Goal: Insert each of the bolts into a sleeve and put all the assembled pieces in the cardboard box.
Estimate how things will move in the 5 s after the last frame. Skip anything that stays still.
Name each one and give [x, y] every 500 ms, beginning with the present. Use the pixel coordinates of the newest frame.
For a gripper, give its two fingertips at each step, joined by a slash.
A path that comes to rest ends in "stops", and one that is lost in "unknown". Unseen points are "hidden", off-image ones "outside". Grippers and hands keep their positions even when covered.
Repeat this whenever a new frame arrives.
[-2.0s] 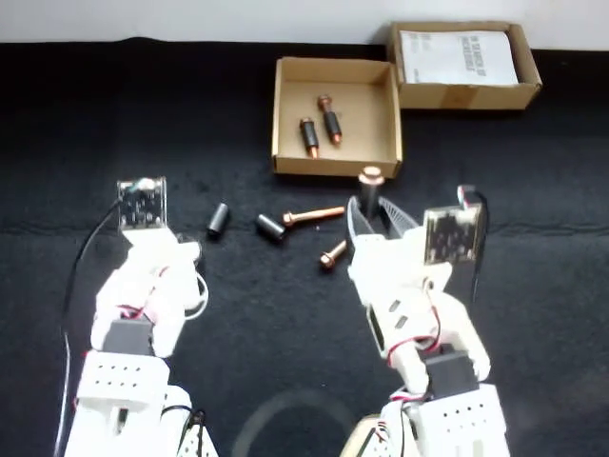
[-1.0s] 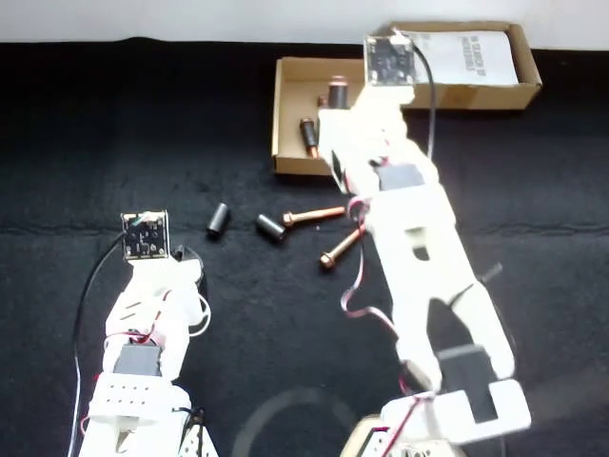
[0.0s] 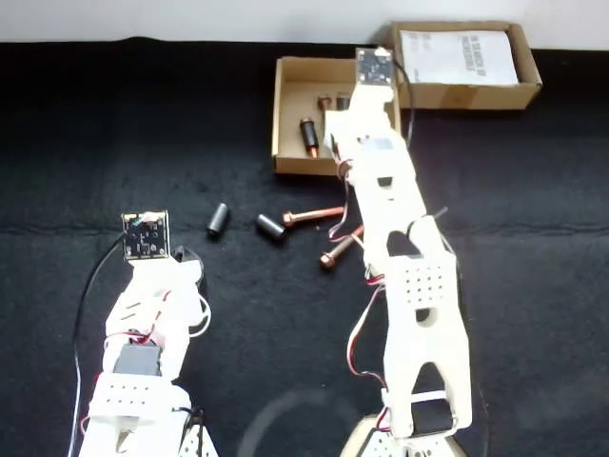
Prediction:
left gripper: [177, 248]/[184, 248] [176, 248]/[183, 248] [173, 248]/[180, 248] [168, 248]/[176, 248] [169, 265]/[184, 264] [172, 277]/[192, 272] [173, 277]/[194, 268] [166, 276]/[188, 266] [164, 267]/[187, 257] [178, 243]/[206, 239] [225, 233]/[253, 234]
right gripper: [335, 114]/[354, 113] [327, 114]/[357, 112] [297, 132]/[327, 128] [271, 199]/[299, 188] [262, 233]/[288, 216] [263, 236]/[284, 219] [262, 234]/[278, 220] [265, 231]/[277, 219] [280, 187]/[295, 177] [355, 115]/[373, 112] [404, 102]/[426, 103]

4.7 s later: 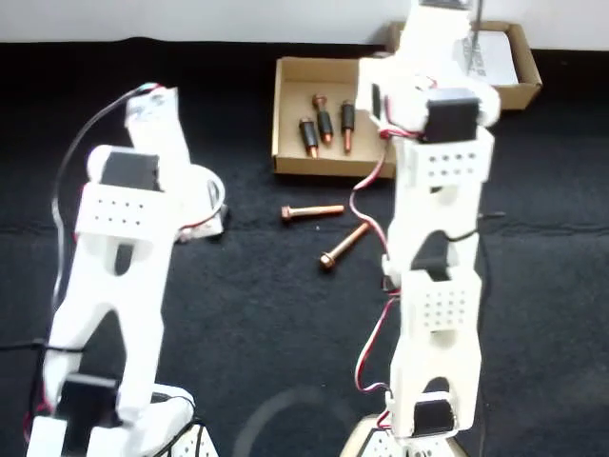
copper bolt: [344, 246] [344, 246] [344, 246] hidden hidden hidden hidden [334, 210] hidden hidden [331, 192]
black sleeve: hidden hidden [456, 137] [450, 175] [443, 213] [438, 234] [436, 232] [434, 231] [432, 229] [431, 232] [430, 236]
left gripper: [184, 233]/[213, 232] [252, 233]/[279, 235] [308, 235]/[334, 240] [319, 243]/[343, 251] [330, 250]/[352, 263] [330, 245]/[348, 259] [315, 219]/[326, 233] [309, 204]/[320, 219] [320, 207]/[346, 224] [324, 206]/[361, 223] [316, 187]/[338, 203]
right gripper: [384, 87]/[404, 87] [418, 112]/[441, 113] [443, 140]/[469, 142] [437, 177]/[462, 179] [430, 214]/[454, 216] [426, 235]/[449, 237] [424, 233]/[447, 235] [421, 232]/[445, 233] [420, 230]/[443, 232] [419, 233]/[442, 234] [417, 237]/[441, 238]

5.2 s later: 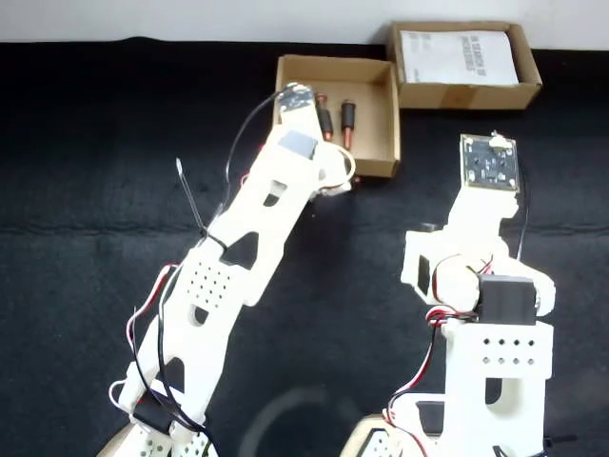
open cardboard box: [337, 115] [334, 107] [332, 100] stops
copper bolt: [347, 125] [345, 117] [344, 110] stops
black sleeve: [348, 116] [346, 108] [345, 101] stops
copper bolt: [324, 118] [323, 108] [323, 99] stops
black sleeve: [325, 122] [323, 112] [322, 103] stops
copper bolt: [328, 183] [320, 175] [311, 168] [286, 181] [267, 176] hidden [272, 40] hidden hidden hidden [205, 72]
black sleeve: [429, 237] [427, 237] [422, 241] [419, 233] [408, 214] [367, 204] [334, 205] [324, 205] stops
left gripper: [313, 177]/[325, 193] [305, 168]/[313, 184] [297, 164]/[305, 168] [277, 181]/[289, 176] [261, 175]/[274, 171] [258, 125]/[271, 123] [261, 76]/[275, 76] [257, 43]/[272, 44] [244, 22]/[260, 23] [224, 15]/[242, 18] [193, 84]/[212, 88]
right gripper: [417, 238]/[441, 239] [415, 239]/[439, 239] [410, 243]/[433, 243] [406, 236]/[430, 236] [394, 218]/[419, 218] [351, 208]/[377, 209] [319, 208]/[344, 207] [310, 207]/[335, 205] stops

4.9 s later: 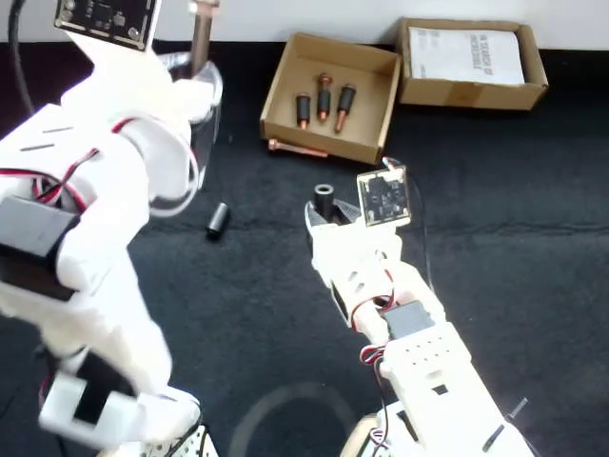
copper bolt: [201, 48] [220, 171] [243, 136] [292, 149] [324, 154] [331, 147] [335, 143] [331, 148] [326, 152] [333, 153] [326, 163]
left gripper: [189, 58]/[208, 63] [209, 186]/[226, 188] [236, 140]/[251, 144] [285, 149]/[300, 156] [318, 152]/[332, 161] [324, 146]/[338, 153] [328, 141]/[342, 148] [325, 147]/[338, 153] [321, 152]/[334, 159] [326, 153]/[340, 160] [320, 166]/[334, 170]

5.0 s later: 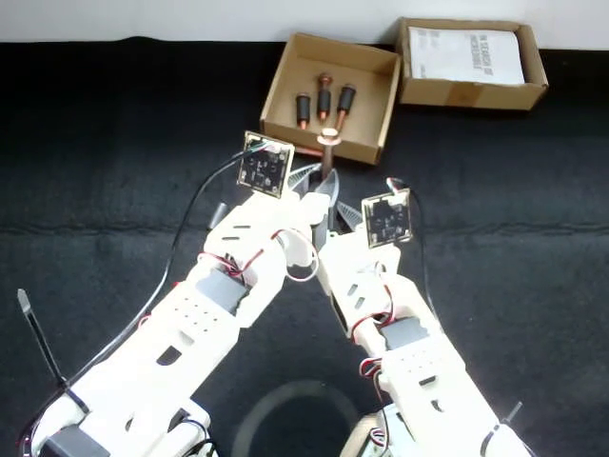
copper bolt: [326, 163] [324, 187] [329, 201] [338, 208] [337, 165] [343, 114] [347, 77] [346, 94] hidden hidden hidden
black sleeve: hidden [323, 202] [329, 201] [338, 208] [337, 164] [343, 112] [347, 73] [345, 91] hidden hidden hidden
left gripper: [320, 166]/[334, 170] [313, 176]/[347, 182] [305, 196]/[341, 206] [228, 179]/[265, 182] [198, 214]/[207, 218] [197, 224]/[205, 227] [197, 232]/[205, 234] [197, 232]/[205, 234] [197, 232]/[205, 234] [190, 232]/[198, 234] [128, 219]/[136, 218]
right gripper: [311, 205]/[335, 202] [310, 206]/[333, 203] [315, 201]/[340, 198] [323, 204]/[349, 203] [321, 165]/[349, 164] [329, 117]/[354, 116] [336, 81]/[357, 80] [336, 99]/[356, 97] [341, 116]/[363, 112] [332, 115]/[358, 110] [321, 113]/[349, 108]

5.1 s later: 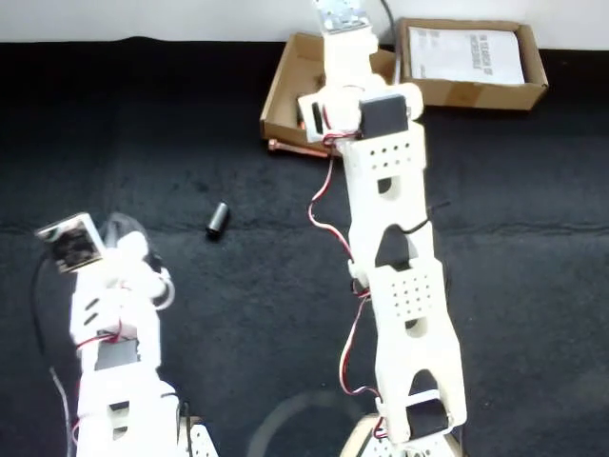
left gripper: [112, 215]/[121, 214] [30, 249]/[42, 245] [41, 250]/[54, 243] [51, 252]/[66, 244] [57, 262]/[71, 253] [48, 272]/[62, 263] [53, 285]/[69, 276] [92, 273]/[112, 263] [139, 249]/[161, 238] [184, 211]/[204, 203] [227, 187]/[245, 178]
right gripper: [319, 112]/[347, 108] [287, 162]/[317, 157] [253, 185]/[281, 182] [213, 210]/[242, 210] [200, 219]/[232, 221] [204, 219]/[228, 222] [222, 199]/[240, 203] [257, 155]/[275, 157] [296, 116]/[316, 117] [337, 115]/[358, 115] [376, 136]/[398, 136]

